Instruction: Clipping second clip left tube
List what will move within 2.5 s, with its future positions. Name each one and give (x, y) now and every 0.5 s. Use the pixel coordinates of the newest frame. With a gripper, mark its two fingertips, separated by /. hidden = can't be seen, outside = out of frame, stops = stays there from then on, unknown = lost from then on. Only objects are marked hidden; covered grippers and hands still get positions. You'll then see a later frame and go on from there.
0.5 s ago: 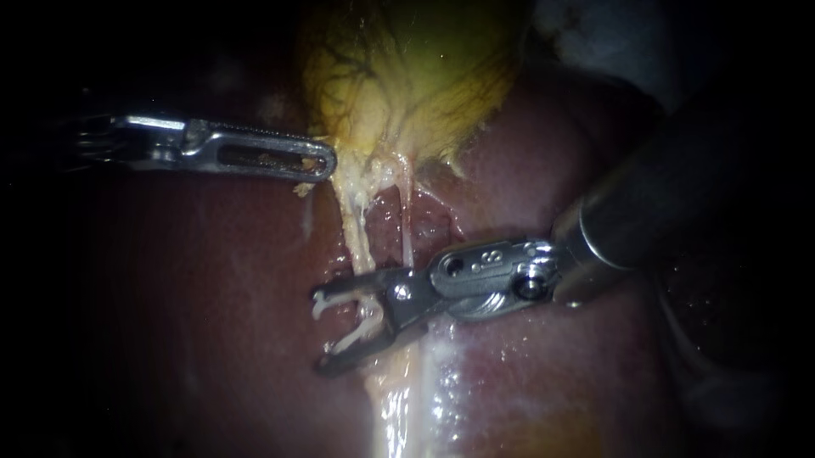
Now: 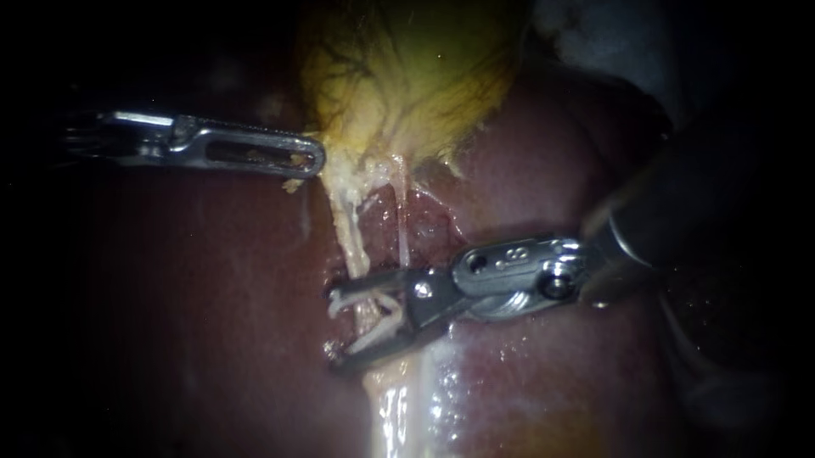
white surgical clip: (369, 317) (387, 305) (395, 291) (377, 295) (358, 323) (348, 329)
thick cream-colored tube: (353, 251) (335, 247) (335, 247) (334, 247) (331, 248) (326, 251)
left gripper: (323, 158)/(320, 153) (297, 149)/(293, 142) stops
right gripper: (331, 293)/(332, 369) (359, 279)/(345, 354) (365, 267)/(359, 335) (346, 279)/(343, 336) (322, 315)/(333, 366) (312, 324)/(322, 370)

